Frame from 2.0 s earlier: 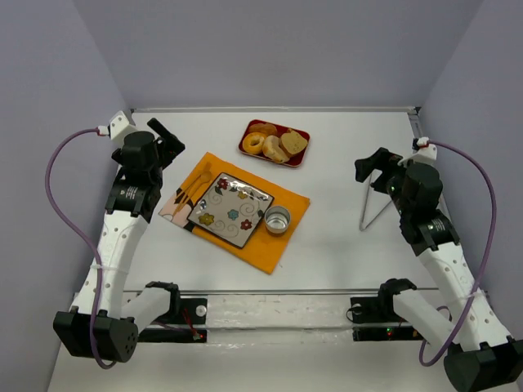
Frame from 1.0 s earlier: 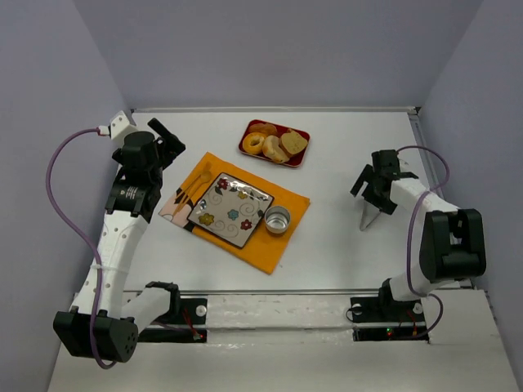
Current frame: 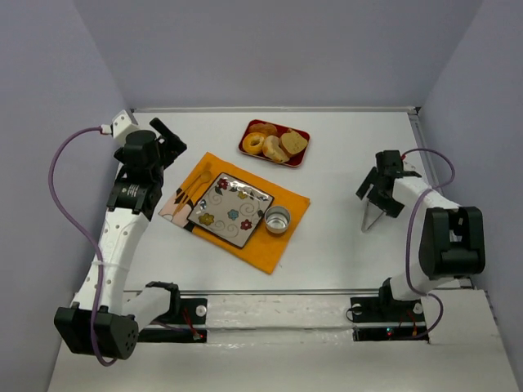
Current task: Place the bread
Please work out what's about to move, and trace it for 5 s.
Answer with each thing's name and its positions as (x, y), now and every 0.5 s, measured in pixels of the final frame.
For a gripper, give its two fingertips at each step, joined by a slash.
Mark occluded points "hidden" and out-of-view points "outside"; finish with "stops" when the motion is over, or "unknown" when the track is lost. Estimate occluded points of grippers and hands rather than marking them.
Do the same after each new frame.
metal tongs: (379, 201) (382, 201) (349, 175) (316, 150) (300, 145) (299, 145) (296, 151) (296, 146) (268, 162) (251, 202) (254, 207)
bread slice: (293, 142) (293, 142) (293, 142) (293, 142) (293, 142) (292, 142) (289, 141) (286, 133) (242, 145) (223, 195) (230, 203)
robot's left gripper: (153, 155)/(176, 137) (151, 155)/(174, 136) (149, 155)/(173, 135) (148, 154)/(171, 135) (145, 154)/(169, 134) (144, 156)/(168, 136) (145, 157)/(168, 137) (144, 156)/(167, 136) (144, 156)/(167, 136) (143, 157)/(166, 137) (141, 160)/(164, 139)
robot's right gripper: (364, 199)/(387, 213) (372, 202)/(381, 208) (356, 165)/(366, 167) (303, 145)/(314, 139) (295, 150)/(308, 147) (295, 151)/(309, 149) (291, 159)/(303, 156) (295, 157)/(299, 157) (277, 140)/(281, 137) (253, 209)/(254, 205) (255, 222)/(261, 207)

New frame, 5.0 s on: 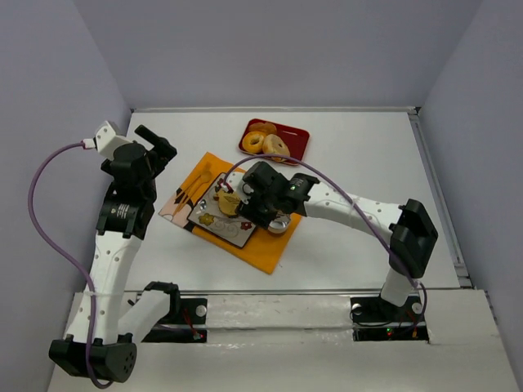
metal tongs: (254, 207) (258, 185) (292, 154) (290, 154) (292, 151) (276, 154) (255, 197) (253, 200) (252, 190) (288, 143) (279, 153)
pale bagel: (275, 148) (275, 148) (276, 147) (277, 145) (279, 142) (247, 135) (228, 188) (226, 192) stops
robot's left gripper: (141, 160)/(164, 139) (141, 163)/(164, 142) (162, 169)/(186, 152) (166, 170)/(189, 154) (166, 169)/(189, 153) (161, 167)/(184, 150) (158, 175)/(181, 157) (156, 177)/(180, 158) (154, 177)/(177, 158) stops
robot's right gripper: (255, 222)/(261, 208) (256, 193)/(264, 182) (288, 157)/(302, 151) (282, 166)/(297, 159) (291, 157)/(296, 155) (269, 165)/(274, 161) (258, 202)/(262, 198) (250, 213)/(260, 199) (247, 195)/(256, 185) (287, 151)/(296, 149) (274, 158)/(286, 158)

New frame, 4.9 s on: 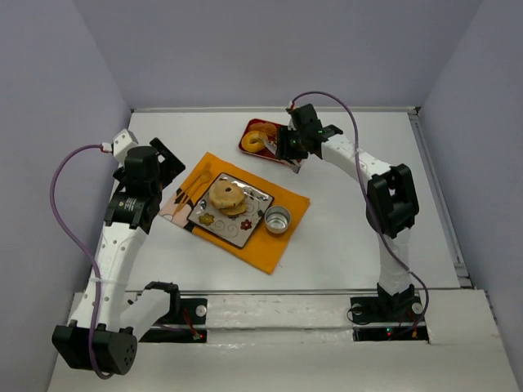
metal tongs: (279, 153) (275, 154) (275, 151) (281, 136) (280, 178) (279, 223) (278, 221) (278, 207) (315, 162) (346, 180) (357, 189)
orange bagel: (254, 141) (252, 141) (251, 140) (246, 121) (237, 175) (236, 233) (236, 225) stops
robot's right gripper: (275, 158)/(287, 157) (271, 159)/(282, 160) (271, 157)/(278, 158) (279, 130)/(286, 130) (276, 196)/(280, 190) (282, 231)/(284, 225) (280, 228)/(284, 223) (277, 220)/(285, 210) (310, 169)/(314, 167) (354, 195)/(364, 198) (357, 154)/(383, 165)

